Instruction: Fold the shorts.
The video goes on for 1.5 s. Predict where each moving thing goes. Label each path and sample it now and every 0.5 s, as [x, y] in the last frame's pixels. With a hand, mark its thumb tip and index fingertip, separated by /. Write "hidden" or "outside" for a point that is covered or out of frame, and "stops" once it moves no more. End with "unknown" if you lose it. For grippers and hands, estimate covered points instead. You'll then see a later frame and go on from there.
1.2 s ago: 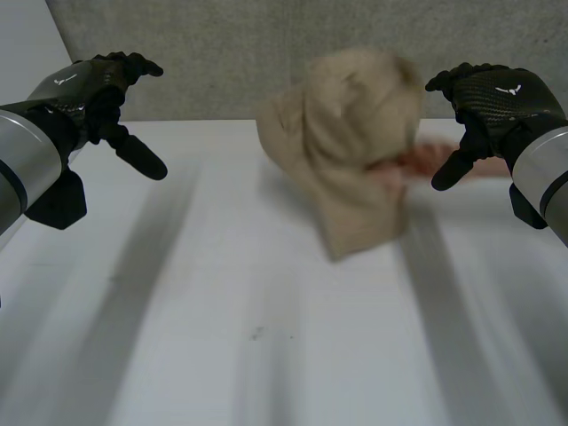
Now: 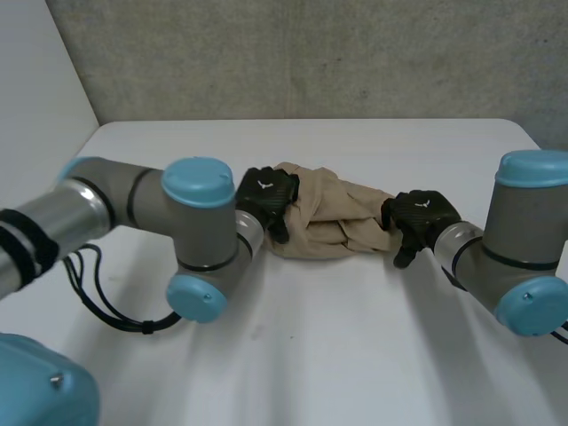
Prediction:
tan shorts: [326, 214] [295, 192] [273, 242] [257, 296]
left black robot hand: [284, 241]/[295, 197] [203, 198]/[210, 175] [224, 212]/[238, 163] [261, 234]/[283, 155]
right black robot hand: [399, 264]/[385, 227] [415, 169]/[413, 147] [390, 199]/[382, 180] [363, 248]/[346, 229]

